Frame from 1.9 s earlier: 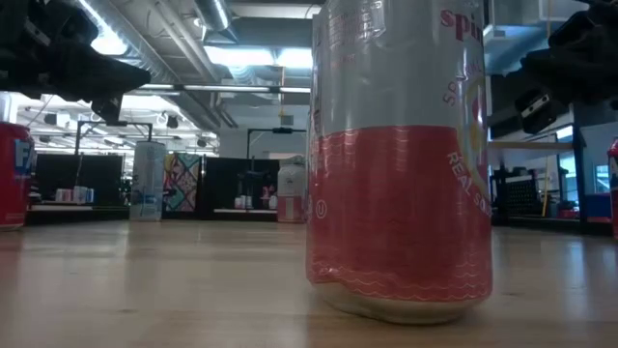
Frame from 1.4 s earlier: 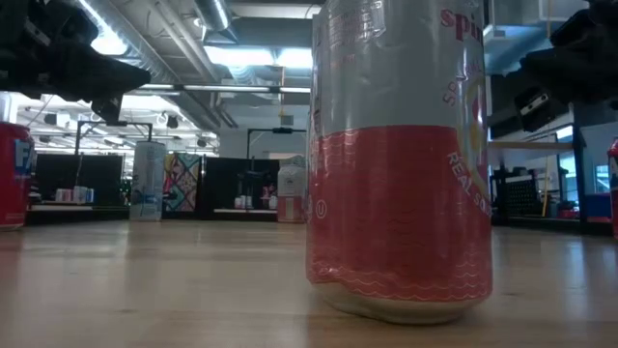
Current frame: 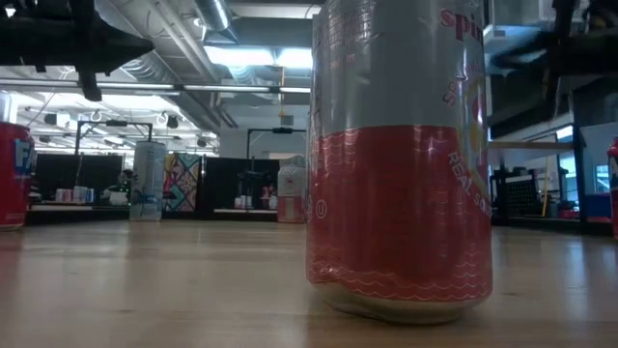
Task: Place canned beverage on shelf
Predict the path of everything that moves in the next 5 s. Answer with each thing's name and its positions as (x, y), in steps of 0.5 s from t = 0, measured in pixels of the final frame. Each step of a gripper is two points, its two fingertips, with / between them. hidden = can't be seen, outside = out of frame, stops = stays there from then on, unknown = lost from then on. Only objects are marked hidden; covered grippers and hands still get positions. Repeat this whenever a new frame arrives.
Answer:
robot's left gripper: (155, 45)/(155, 45) (155, 50)/(155, 50) (156, 52)/(156, 50) (157, 56)/(158, 53) (158, 57)/(158, 54) (158, 58)/(158, 55) (158, 58)/(158, 55) (159, 62)/(159, 59) stops
robot's right gripper: (493, 53)/(493, 54) (469, 28)/(470, 29) (499, 46)/(499, 46) (552, 69)/(554, 70) (580, 85)/(590, 97) outside/(610, 114) outside outside outside outside outside

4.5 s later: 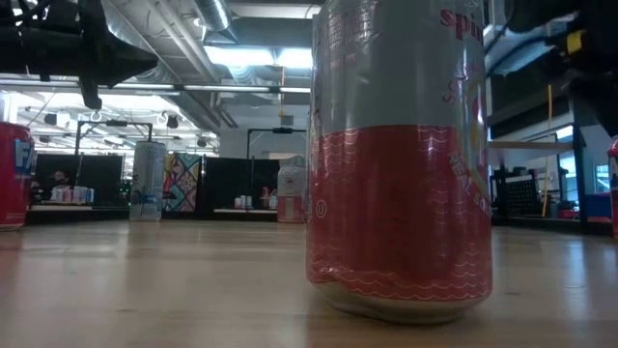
red Fanta can: (616, 189) (616, 189) (585, 154) (553, 119) (503, 84) (471, 88) (472, 115) (479, 139) (486, 162) (480, 174) (476, 184)
robot's left gripper: (159, 62)/(159, 59) (159, 64)/(160, 61) (159, 63)/(160, 60) (158, 55)/(159, 51) (175, 30)/(180, 17) (204, 16)/(208, 2) (221, 24)/(224, 9) (235, 48)/(240, 28) (237, 45)/(239, 24) stops
robot's right gripper: outside outside outside (583, 93)/(565, 106) (507, 39)/(500, 52) (475, 55)/(476, 62) (445, 53)/(447, 63) (468, 40)/(456, 59) (489, 128)/(462, 133) (487, 150)/(454, 154) (471, 103)/(443, 116)

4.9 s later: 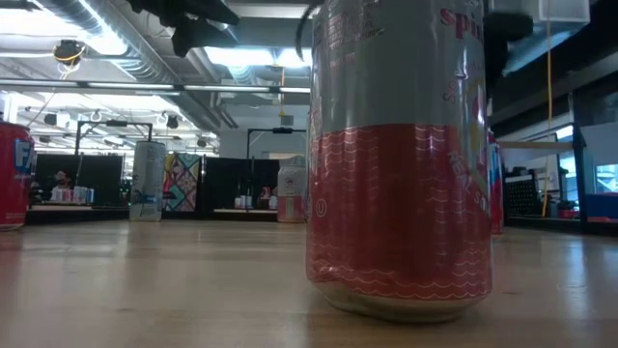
red Fanta can: (476, 184) (476, 184) (476, 184) (476, 184) (476, 184) (470, 184) hidden hidden hidden hidden (464, 135)
robot's left gripper: (237, 43)/(239, 24) (233, 32)/(233, 12) (232, 32)/(233, 11) (233, 31)/(233, 11) (233, 31)/(233, 11) (233, 31)/(233, 11) (233, 31)/(233, 11) (233, 31)/(233, 11) (233, 31)/(233, 11) (233, 31)/(234, 10) (235, 26)/(236, 6)
robot's right gripper: (471, 123)/(440, 131) (470, 70)/(464, 88) (485, 96)/(480, 111) (471, 124)/(470, 133) (464, 134)/(467, 139) (457, 153)/(463, 155) (456, 154)/(464, 158) (456, 156)/(466, 160) (452, 182)/(463, 179) (443, 180)/(453, 180) (449, 115)/(459, 121)

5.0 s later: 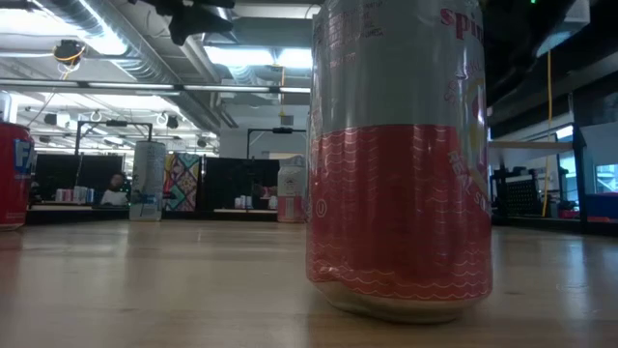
red Fanta can: (464, 135) (489, 98) (501, 91) (515, 94) (506, 104) (505, 108) stops
robot's right gripper: (449, 115)/(459, 121) (482, 80)/(495, 91) (509, 76)/(522, 78) (510, 91)/(523, 92) (500, 100)/(512, 103) (501, 108)/(514, 110) (503, 112)/(517, 113) (503, 102)/(520, 104) (486, 50)/(510, 62) (481, 68)/(510, 71) (484, 83)/(514, 78)

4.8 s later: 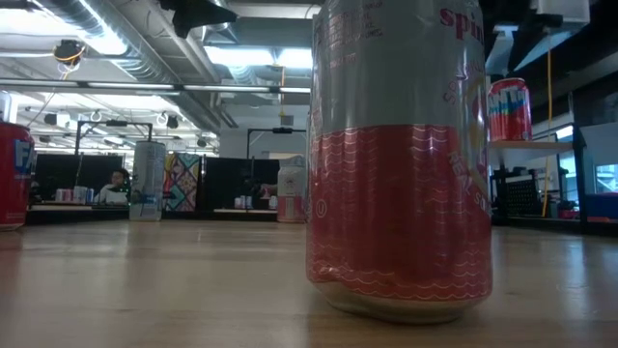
robot's left gripper: (238, 17)/outside (238, 18)/outside (238, 18)/outside (238, 18)/outside (238, 18)/outside (238, 19)/outside (238, 18)/outside (238, 18)/outside (238, 19)/outside (242, 9)/outside outside
robot's right gripper: (480, 73)/(511, 72) (485, 89)/(515, 83) (491, 99)/(520, 91) (487, 99)/(506, 92) (470, 59)/(497, 66) (479, 84)/(512, 90) (475, 100)/(503, 99) (488, 101)/(511, 96) (493, 100)/(515, 96) outside/(388, 29) (358, 6)/(369, 49)

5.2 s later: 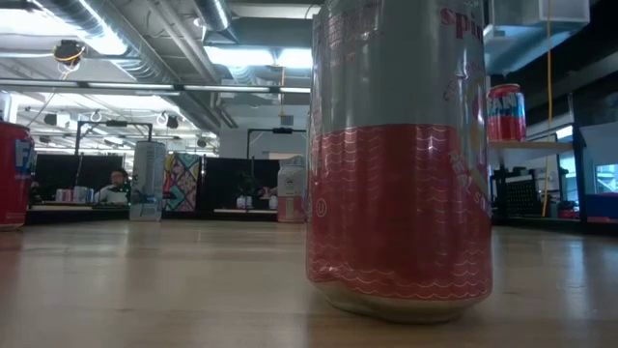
red Fanta can: (6, 176) (6, 176) (6, 176) (6, 176) (6, 176) (6, 176) (76, 120) (146, 64) (213, 20) (252, 5) (257, 6)
robot's left gripper: outside outside (84, 39)/outside (42, 106)/(26, 88) (29, 127)/(1, 117) outside (10, 144)/outside (118, 69)/(95, 51) outside outside outside
robot's right gripper: (360, 7)/(369, 51) (359, 7)/(369, 51) (357, 9)/(368, 52) (355, 7)/(366, 50) (355, 7)/(366, 50) (355, 7)/(366, 50) (355, 7)/(366, 50) outside/(372, 18) outside outside outside/(275, 13)

